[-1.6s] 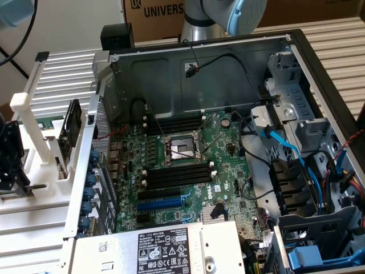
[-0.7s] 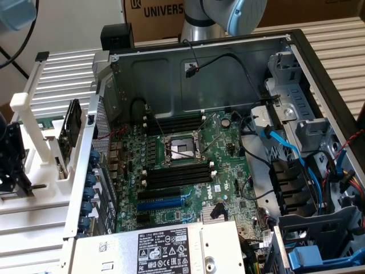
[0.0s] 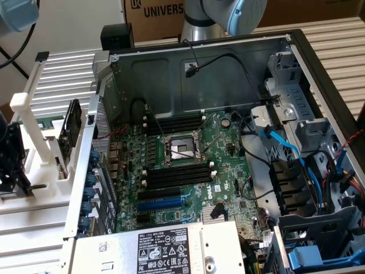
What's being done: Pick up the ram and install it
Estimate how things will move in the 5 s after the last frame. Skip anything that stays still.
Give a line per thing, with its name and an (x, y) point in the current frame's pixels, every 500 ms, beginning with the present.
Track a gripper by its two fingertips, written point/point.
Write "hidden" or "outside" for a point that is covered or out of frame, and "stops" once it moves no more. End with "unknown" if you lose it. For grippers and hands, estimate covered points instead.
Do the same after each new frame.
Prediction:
black robot gripper: (28, 195)/(27, 186) (28, 195)/(27, 186) (28, 195)/(27, 186) (28, 195)/(28, 186) (28, 194)/(28, 187) (28, 194)/(28, 187) (28, 194)/(28, 188) (27, 194)/(27, 190) (27, 194)/(27, 190) (25, 192)/(25, 188) (20, 188)/(21, 184)

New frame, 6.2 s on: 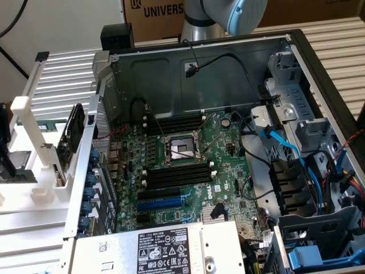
green RAM stick: (1, 178) (1, 167) (0, 156) (0, 145) (0, 136) (0, 130) (0, 123) (0, 117) (0, 113) (0, 108) (0, 96)
black robot gripper: (9, 178)/(11, 174) outside outside outside outside outside outside outside outside (7, 106)/(9, 102) (7, 95)/(8, 91)

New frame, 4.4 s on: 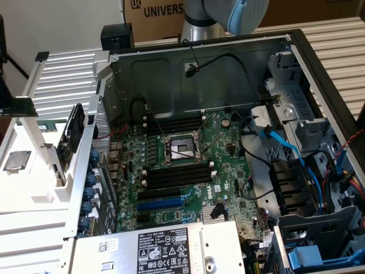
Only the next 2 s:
green RAM stick: (0, 110) (0, 98) (0, 86) (10, 79) (15, 75)
black robot gripper: (6, 108)/(8, 104) (7, 97)/(9, 93) (4, 84)/(6, 81) (16, 79)/(18, 75) (23, 75)/(25, 71)

